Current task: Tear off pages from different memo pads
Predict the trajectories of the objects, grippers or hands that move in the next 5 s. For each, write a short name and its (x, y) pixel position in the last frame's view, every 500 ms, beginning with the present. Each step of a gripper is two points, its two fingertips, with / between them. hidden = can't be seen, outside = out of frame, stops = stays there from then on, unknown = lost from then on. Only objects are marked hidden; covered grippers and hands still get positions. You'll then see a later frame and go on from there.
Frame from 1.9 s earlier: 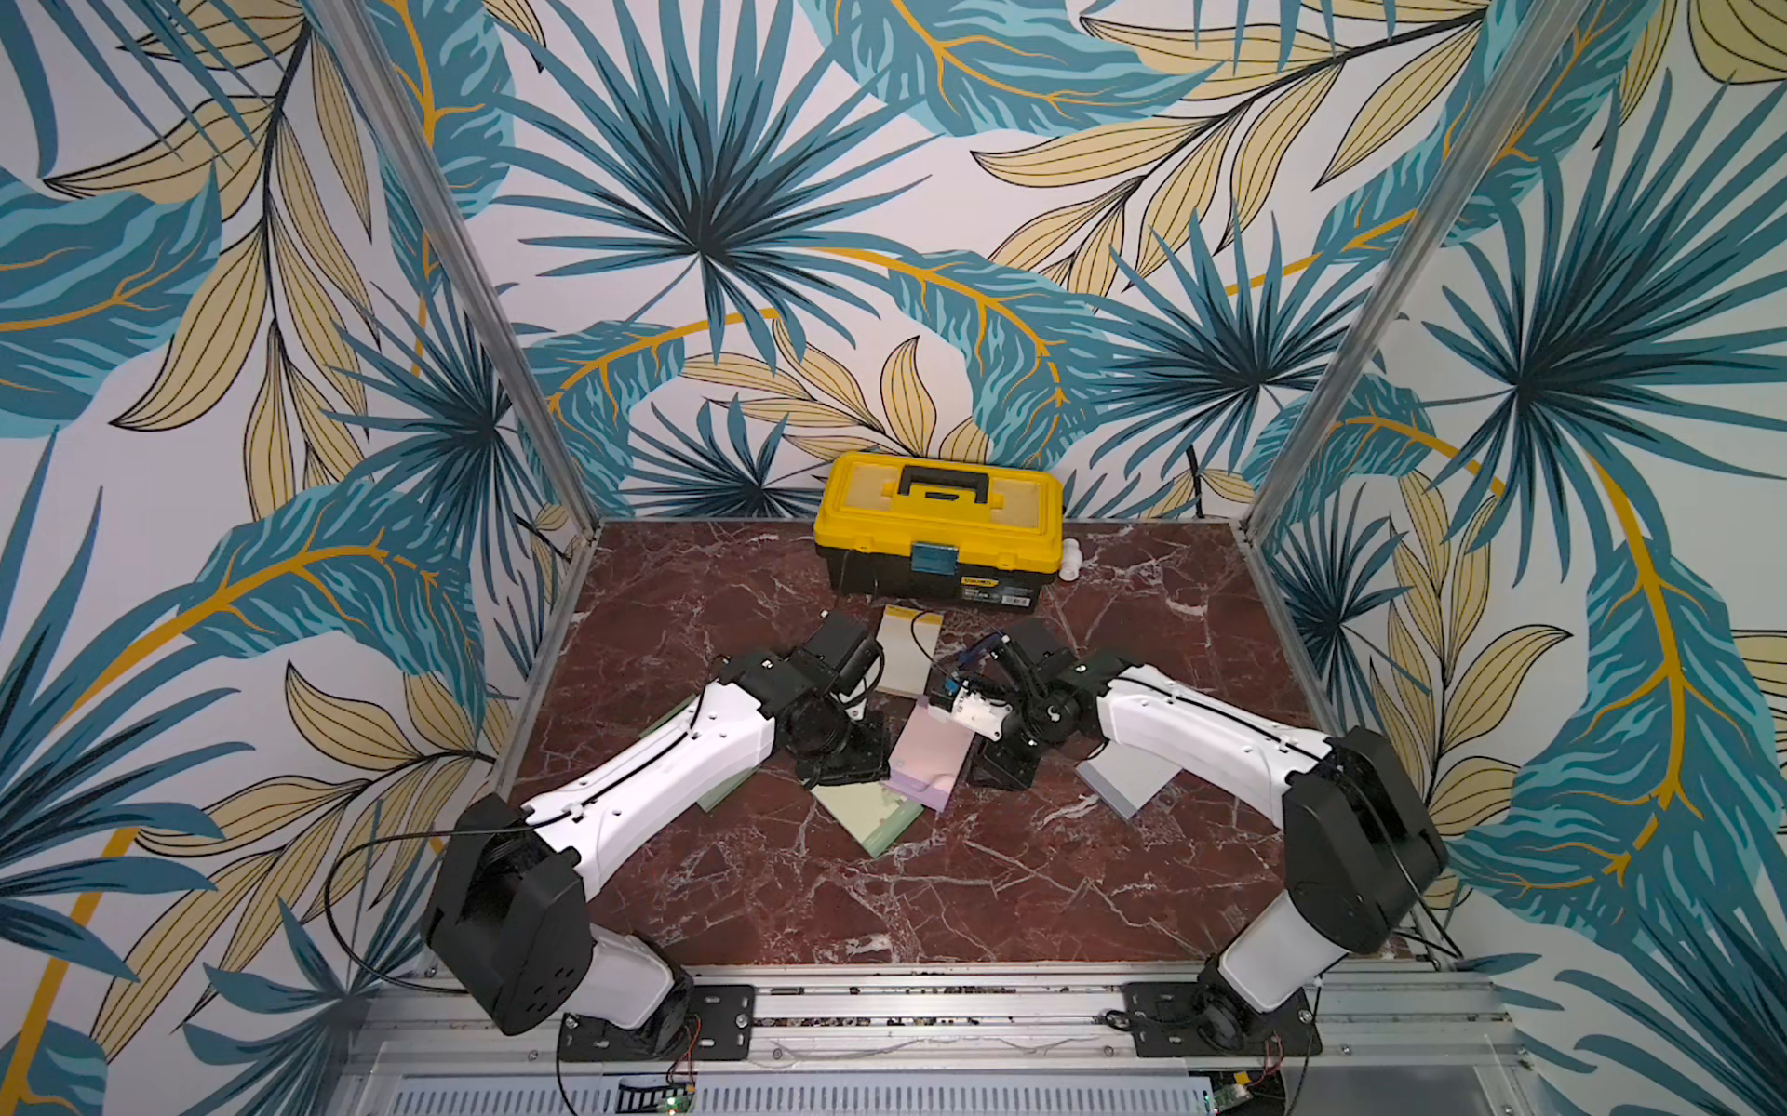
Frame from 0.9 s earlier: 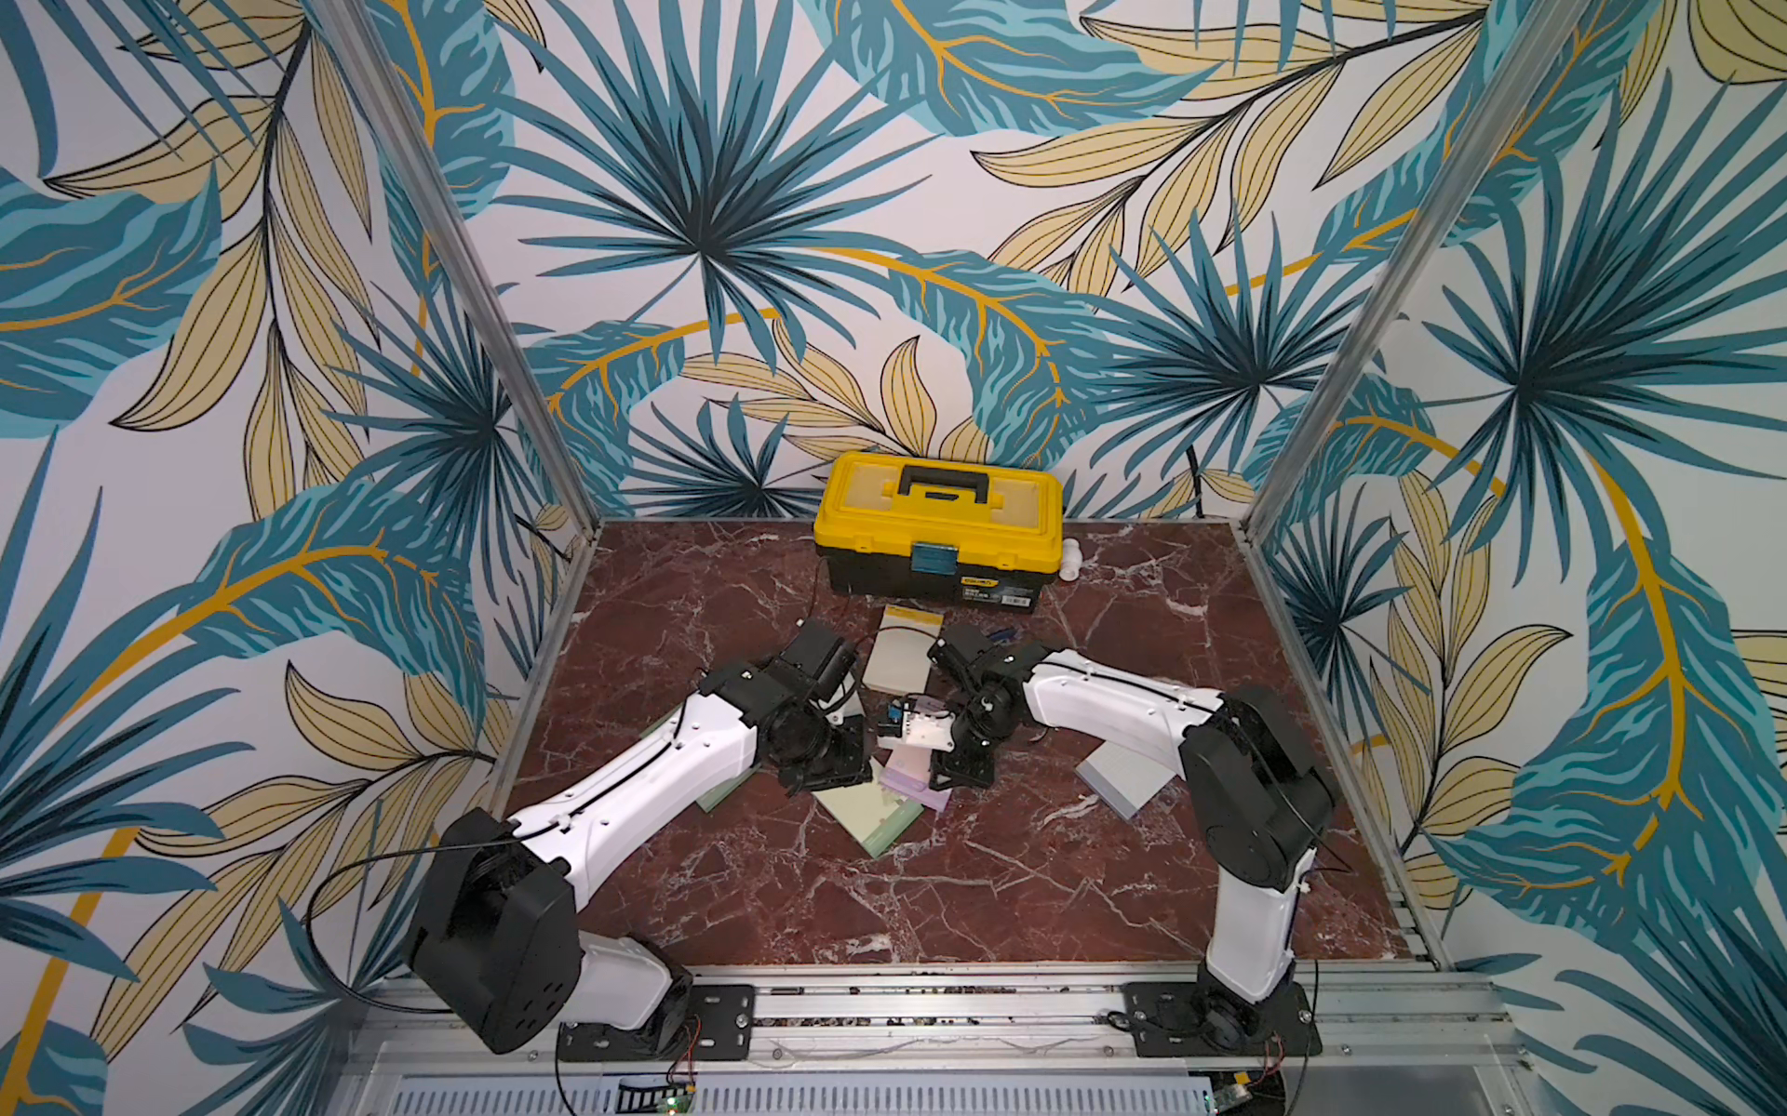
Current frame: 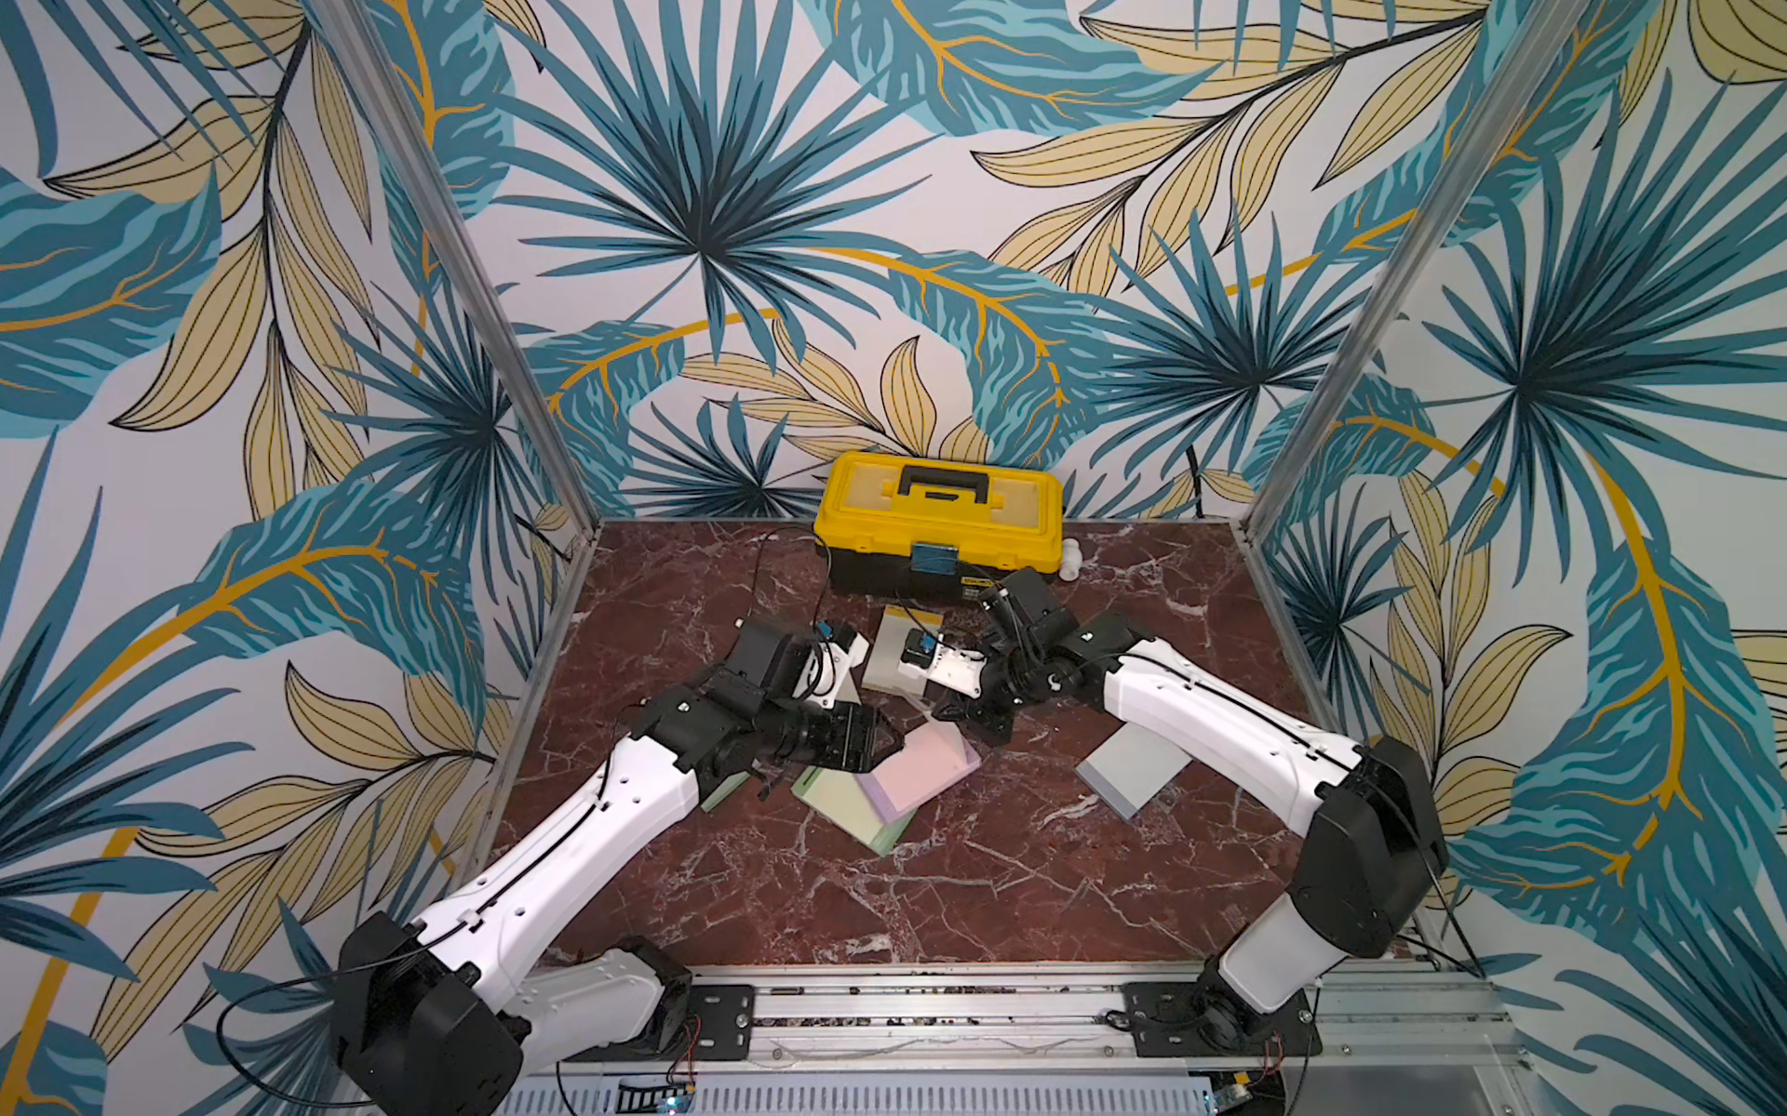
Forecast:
pink memo pad: (919, 770) (941, 737) (938, 699) (950, 676) (964, 668) (966, 655) (968, 660) (983, 654) (1009, 661) (1049, 656) (1080, 658)
pale pink memo page: (921, 764) (930, 676) (932, 646) (944, 625) (954, 591) (959, 566) (994, 549) (1101, 586) (1078, 628) (1066, 644) (1062, 644)
left gripper: (885, 762)/(902, 739) (894, 755)/(909, 738) (908, 735)/(927, 715) (923, 712)/(943, 693) (937, 684)/(957, 667) (942, 665)/(961, 646) (947, 667)/(964, 651) (966, 670)/(985, 654) (994, 674)/(1011, 661) (1037, 665)/(1052, 654) (1067, 665)/(1083, 654)
right gripper: (933, 709)/(944, 717) (934, 637)/(942, 646) (950, 610)/(955, 618) (965, 579)/(971, 585) (980, 544)/(983, 551) (991, 523)/(994, 531) (1037, 519)/(1040, 525) (1127, 567)/(1132, 577) (1110, 587)/(1123, 603) (1121, 613)/(1140, 632) (1134, 656)/(1155, 676)

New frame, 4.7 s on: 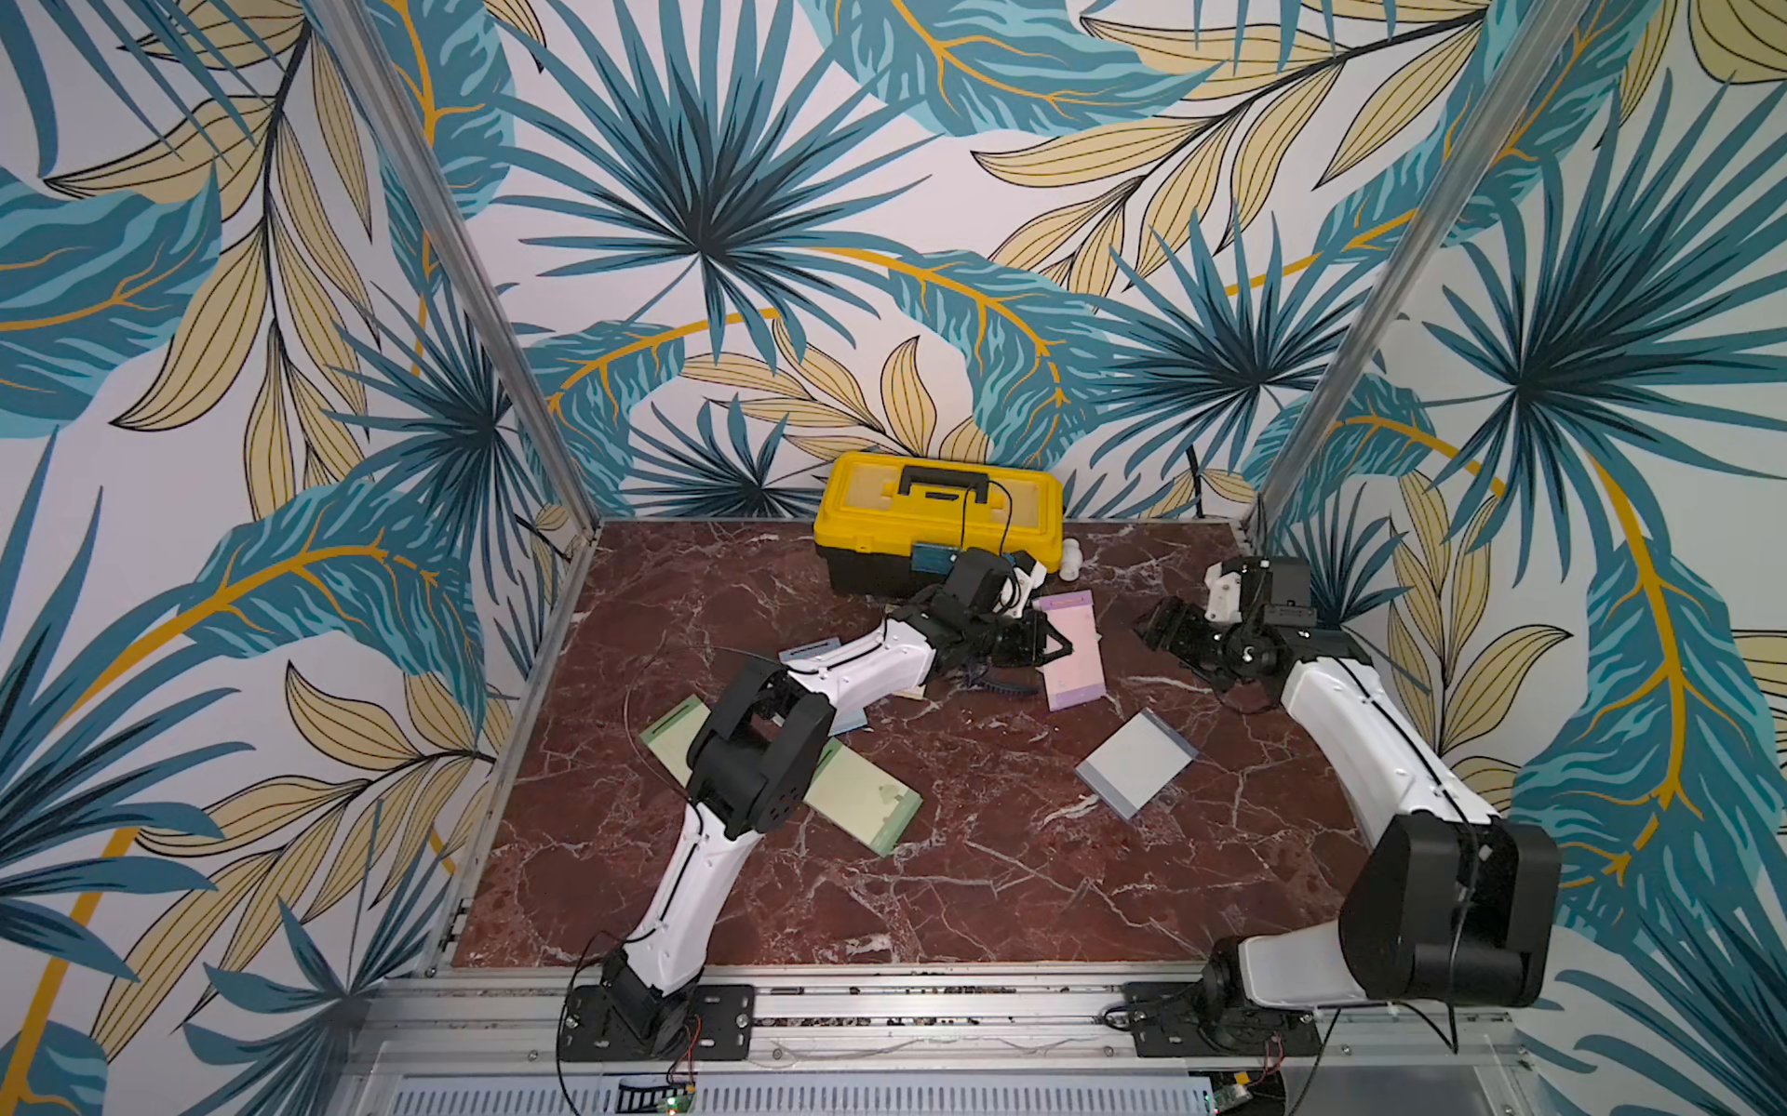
grey-blue memo pad: (1136, 762) (1136, 762) (1136, 762) (1136, 762) (1133, 770) (1116, 810) (1106, 835) (1106, 836) (1104, 837) (1097, 838) (1089, 839)
left gripper: (1058, 658)/(1072, 647) (1068, 669)/(1084, 658) (1050, 687)/(1063, 678) (994, 732)/(1003, 718) (986, 758)/(996, 744) (1000, 769)/(1007, 753) (1022, 783)/(1028, 766) (1056, 802)/(1063, 786) (1080, 817)/(1089, 800) (1065, 814)/(1074, 796) (1050, 810)/(1059, 791)
right gripper: (1134, 625)/(1153, 644) (1134, 671)/(1156, 691) (1140, 691)/(1161, 710) (1166, 692)/(1182, 711) (1162, 678)/(1176, 694) (1120, 706)/(1137, 717) (1090, 732)/(1111, 741) (1080, 755)/(1103, 765) (1071, 774)/(1097, 785) stops

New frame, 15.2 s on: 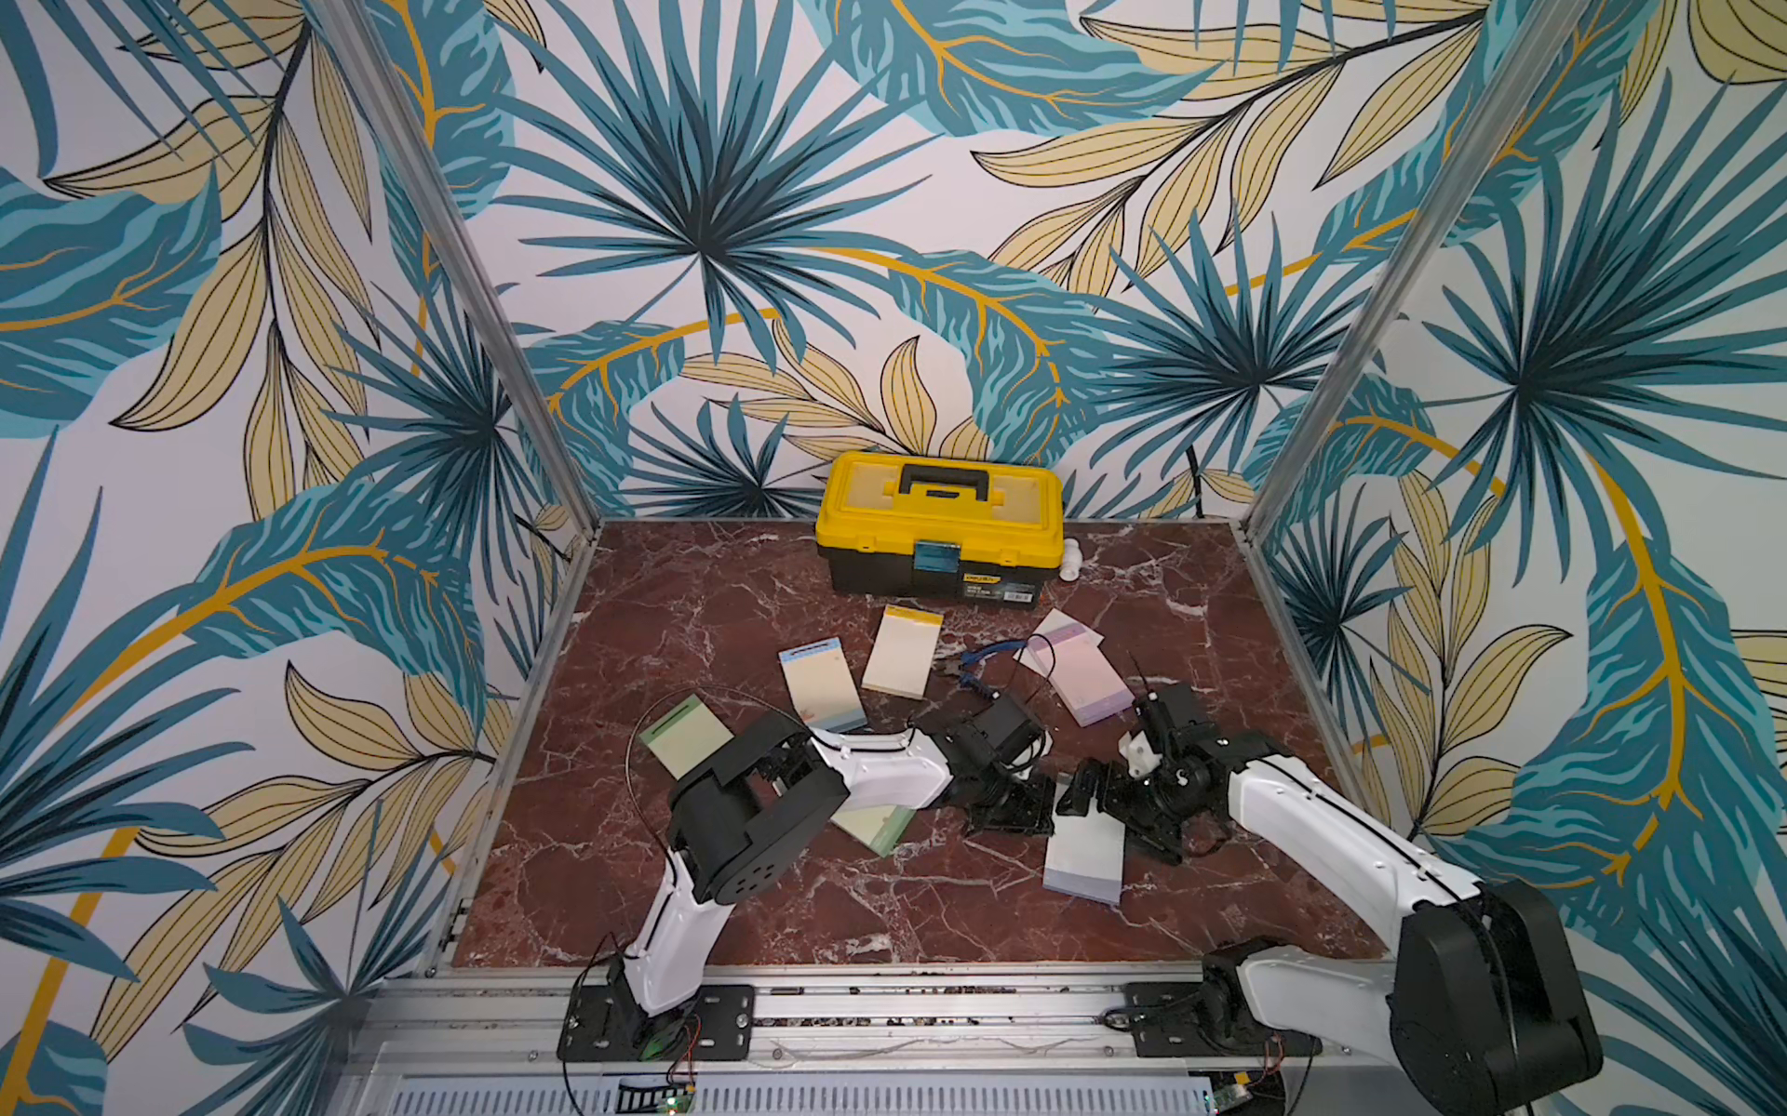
left gripper: (1053, 831)/(1055, 812) (1050, 831)/(1053, 812) (1039, 837)/(1044, 817) (1002, 845)/(1011, 829) (994, 851)/(1003, 834) (986, 857)/(995, 840) (983, 857)/(991, 843) (985, 854)/(994, 840) (995, 849)/(1003, 833) (1016, 848)/(1025, 831) (1041, 848)/(1049, 831)

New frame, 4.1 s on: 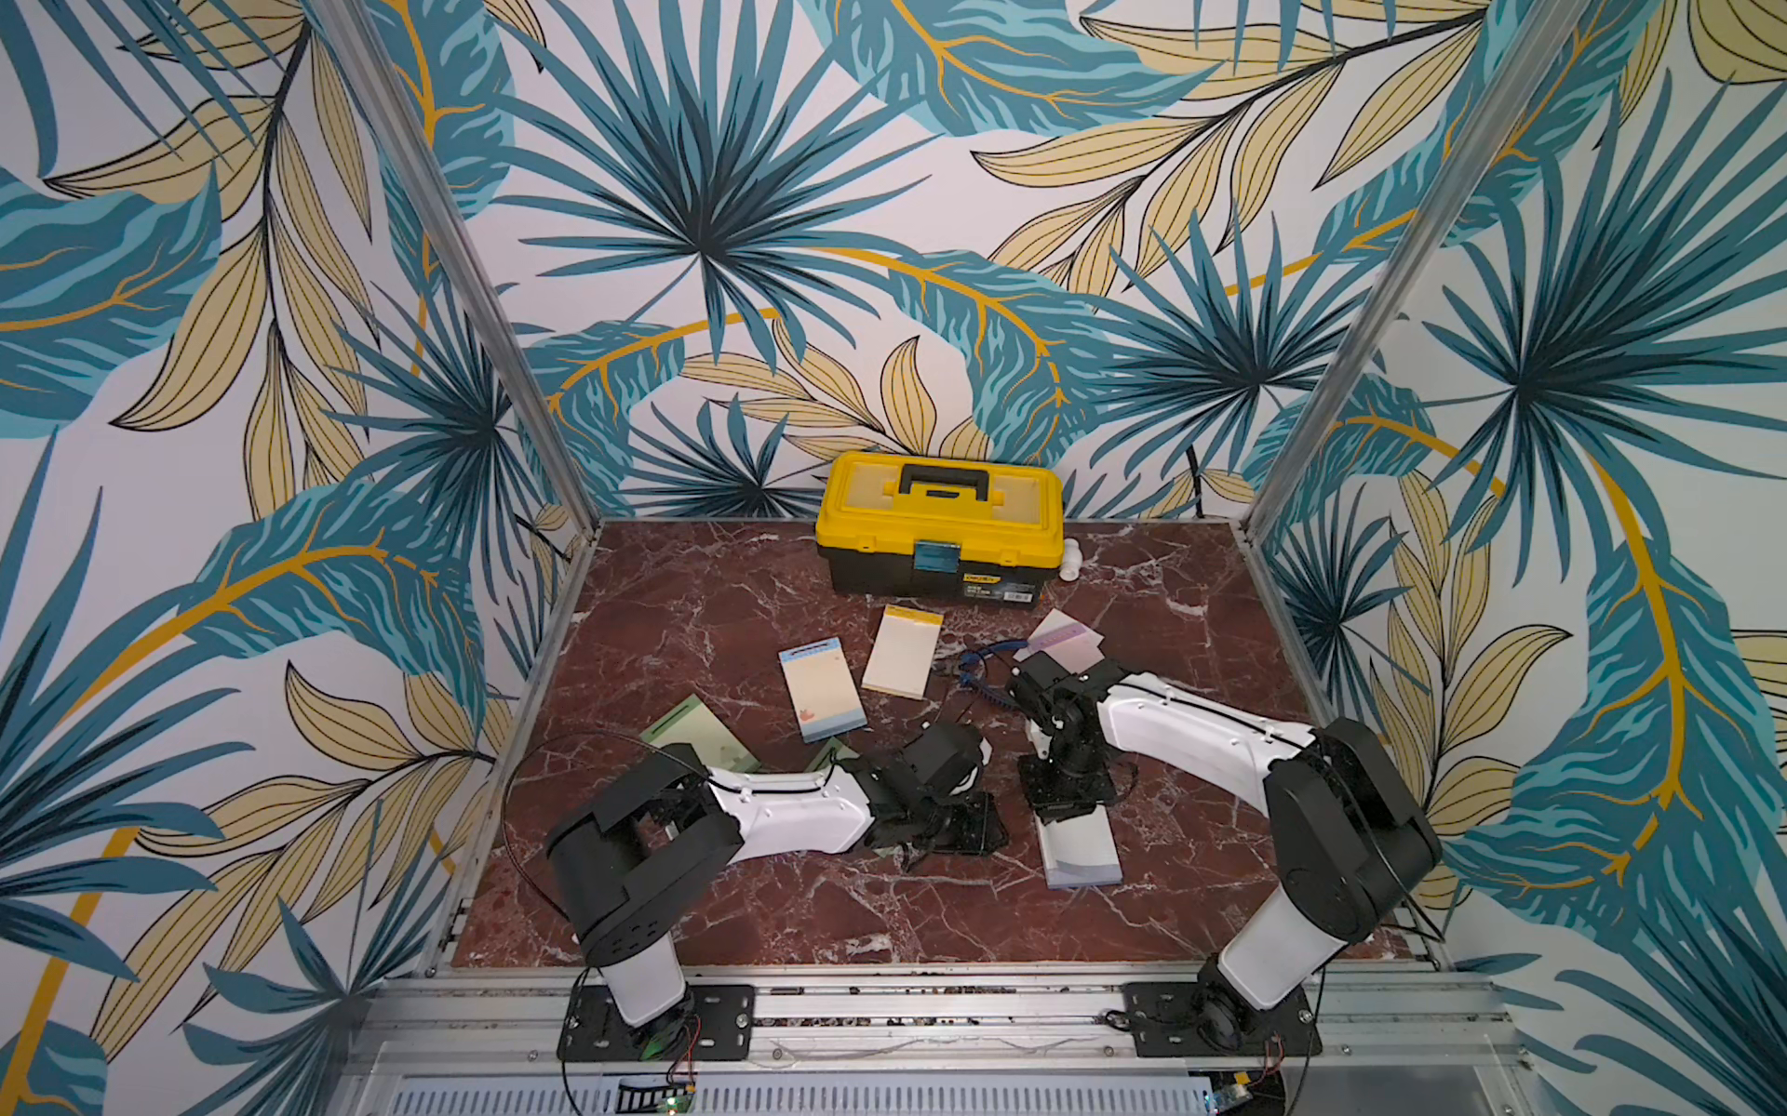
left gripper: (997, 848)/(1005, 831) (1021, 848)/(1030, 831) (1046, 848)/(1054, 831) (1060, 846)/(1069, 830) (1066, 849)/(1074, 832) (1071, 840)/(1079, 825) (1073, 833)/(1082, 817) stops
right gripper: (1039, 815)/(1069, 817) (1045, 812)/(1073, 814) (1050, 810)/(1076, 810) (1054, 806)/(1079, 807) (1055, 804)/(1079, 806) (1064, 809)/(1082, 812) (1069, 804)/(1085, 809) stops

